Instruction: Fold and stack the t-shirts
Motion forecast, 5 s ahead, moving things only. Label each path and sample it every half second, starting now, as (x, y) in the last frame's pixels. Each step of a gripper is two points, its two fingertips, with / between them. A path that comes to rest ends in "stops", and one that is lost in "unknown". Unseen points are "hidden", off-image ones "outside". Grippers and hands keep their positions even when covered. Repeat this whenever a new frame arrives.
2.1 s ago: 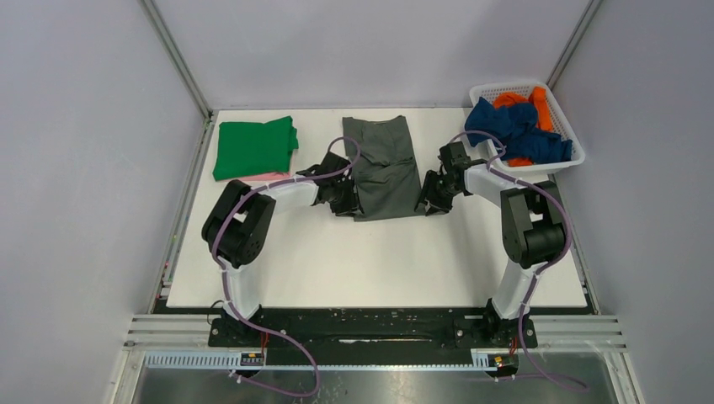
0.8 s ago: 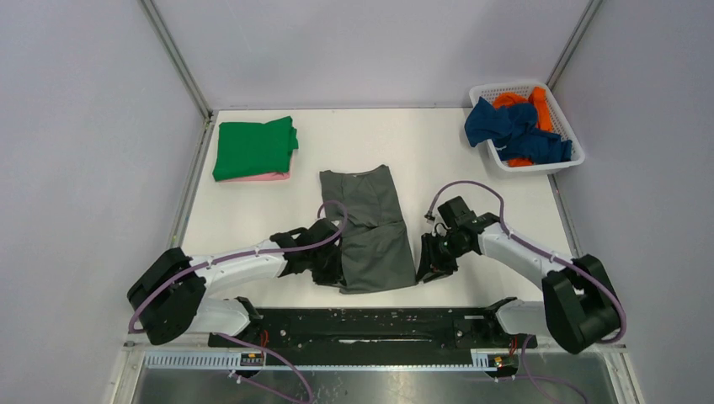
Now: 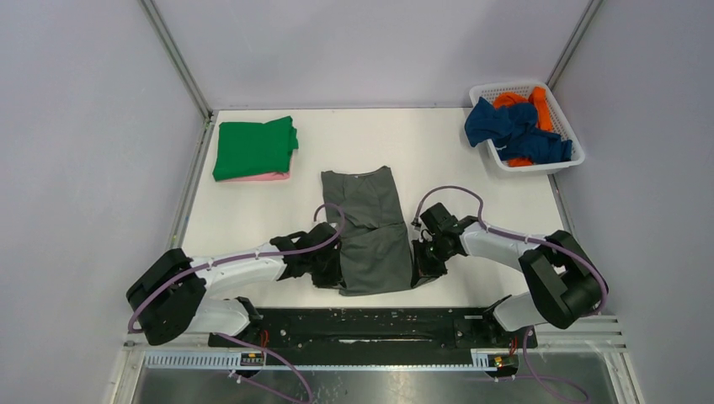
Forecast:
dark gray t-shirt: (368, 232) (365, 209) (360, 190) (360, 179) (361, 175) (361, 184) (362, 201) (364, 211) (364, 211) (353, 201) (322, 177)
robot's left gripper: (345, 287)/(345, 287) (344, 242)/(344, 242) (328, 175)/(329, 175) (333, 156)/(334, 155) (332, 144)/(354, 131) (344, 180)/(365, 166) (333, 229)/(357, 216) (317, 217)/(346, 208) (324, 207)/(345, 202) (334, 193)/(335, 193) (300, 140)/(301, 140)
robot's right gripper: (413, 285)/(413, 285) (402, 234)/(402, 234) (390, 170)/(390, 170) (391, 158)/(391, 158) (385, 136)/(405, 148) (361, 170)/(378, 183) (375, 216)/(394, 227) (396, 208)/(420, 210) (416, 203)/(438, 213) (436, 197)/(463, 204) (444, 197)/(472, 205)

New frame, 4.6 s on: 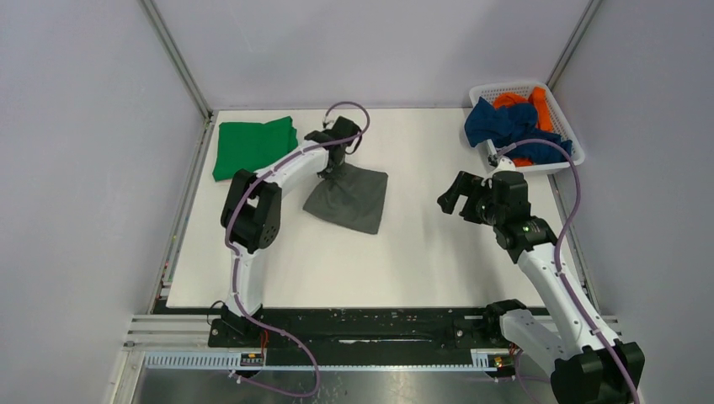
dark gray t-shirt: (349, 198) (312, 169) (288, 146) (282, 132) (268, 133) (257, 135) (255, 135) (255, 135) (254, 135) (252, 135) (248, 136)
robot's left gripper: (327, 176)/(328, 176) (289, 134)/(290, 134) (276, 115)/(277, 115) (265, 98)/(266, 98) (243, 112)/(244, 112) (224, 119)/(225, 120) (209, 120)/(238, 117) (197, 101)/(226, 89) (228, 116)/(255, 108) (229, 129)/(254, 120) (229, 94)/(255, 82)
robot's right gripper: (439, 199)/(467, 206) (445, 196)/(473, 204) (444, 198)/(473, 205) (443, 199)/(472, 207) (444, 201)/(473, 209) (445, 203)/(475, 211) (448, 198)/(478, 206) (457, 194)/(488, 202) (454, 197)/(485, 206) (450, 191)/(480, 200) (452, 187)/(482, 195)

